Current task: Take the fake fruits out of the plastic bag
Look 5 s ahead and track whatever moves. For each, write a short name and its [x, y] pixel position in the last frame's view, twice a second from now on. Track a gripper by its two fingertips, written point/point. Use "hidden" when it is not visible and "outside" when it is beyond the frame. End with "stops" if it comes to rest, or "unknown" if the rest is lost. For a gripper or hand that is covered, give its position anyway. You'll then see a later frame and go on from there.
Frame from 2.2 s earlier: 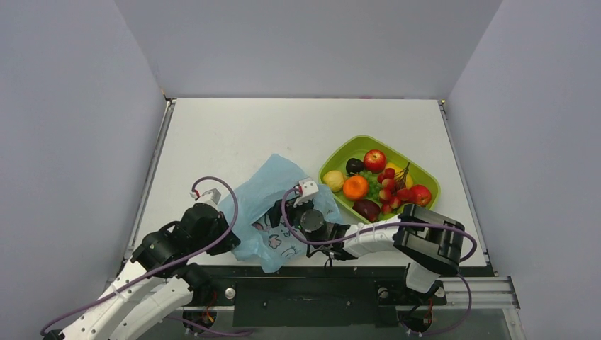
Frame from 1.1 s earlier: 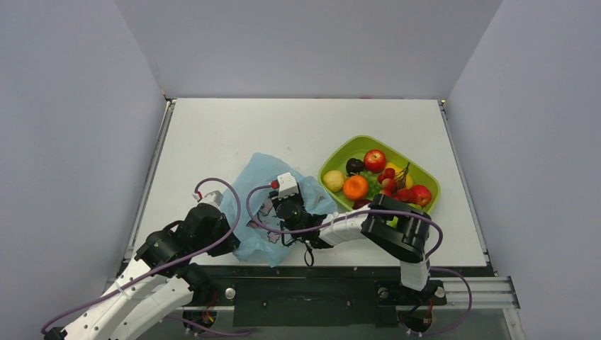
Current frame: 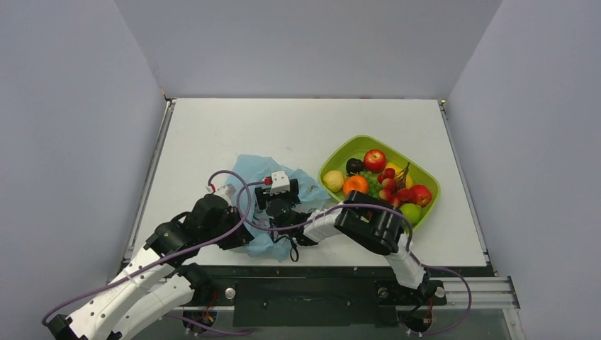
bumpy light green fruit: hidden hidden [274, 197] [299, 193] [358, 172] hidden [374, 165] stops
robot's left gripper: [254, 240]/[254, 240] [248, 234]/[248, 234] [243, 227]/[243, 227] [239, 223]/[239, 223] [238, 222]/[238, 222] [238, 222]/[238, 222] [238, 222]/[238, 222] [243, 223]/[243, 223] [258, 229]/[258, 229] [295, 220]/[295, 220] [277, 229]/[277, 229]
robot's right gripper: [265, 187]/[285, 183] [273, 190]/[283, 186] [271, 202]/[281, 196] [292, 206]/[301, 199] [364, 171]/[376, 175] [367, 164]/[382, 168] [352, 168]/[373, 171] [298, 202]/[308, 196] [279, 211]/[284, 208] [255, 210]/[269, 202] [252, 221]/[266, 210]

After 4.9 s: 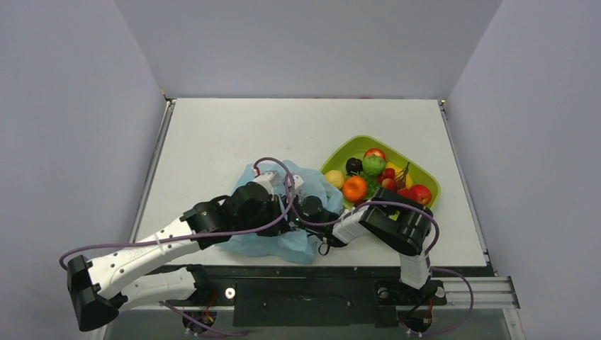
light blue plastic bag: [282, 212] [278, 212] [269, 218] [268, 219] [270, 210] [279, 203] [282, 195] [280, 197] [282, 191] [284, 181] [299, 155]
dark green avocado: hidden hidden hidden hidden [270, 211] [303, 196] [304, 197] [276, 220] [267, 198] [249, 184] [244, 217]
robot's left gripper: [289, 228]/[289, 228] [261, 237]/[261, 237] [268, 242]/[268, 242] [260, 243]/[260, 243] [253, 234]/[253, 234] [248, 233]/[248, 233] [248, 230]/[248, 230] [254, 212]/[254, 212] [262, 210]/[262, 210] [273, 206]/[273, 206] [265, 156]/[265, 156]
robot's right gripper: [255, 216]/[269, 206] [239, 229]/[252, 216] [222, 234]/[238, 219] [236, 227]/[248, 218] [259, 214]/[270, 207] [292, 204]/[304, 196] [311, 196]/[323, 189] [272, 232]/[280, 220] [267, 207]/[266, 199] [250, 189]/[238, 188] [244, 223]/[238, 228]

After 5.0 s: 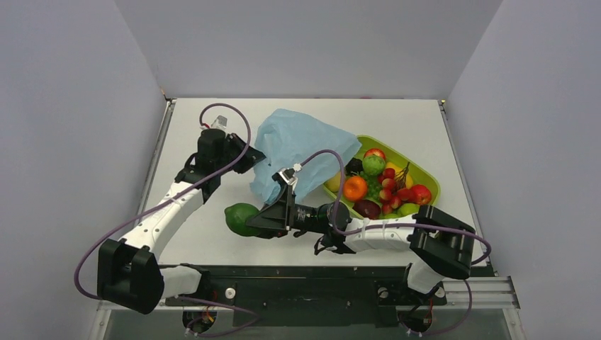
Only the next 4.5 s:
light blue plastic bag: [300, 153] [281, 157] [249, 140] [251, 158] [254, 165] stops
dark green avocado: [243, 219] [232, 238] [224, 262] [274, 213] [345, 185] [382, 187] [373, 191] stops
robot's left gripper: [265, 155]/[265, 155] [239, 123]/[239, 123] [210, 108]/[210, 108] [204, 144]/[204, 144] [195, 177]/[202, 169] [205, 180]/[214, 174] [244, 188]/[256, 184] [241, 182]/[262, 178] [223, 172]/[244, 170] [190, 171]/[213, 169]
robot's right gripper: [245, 223]/[238, 228] [234, 241]/[229, 247] [226, 264]/[226, 269] [258, 232]/[264, 232] [340, 186]/[353, 188] [381, 186]/[396, 191] [370, 187]/[385, 191] [369, 187]/[395, 193] [400, 175]/[425, 184] [443, 180]/[467, 192]

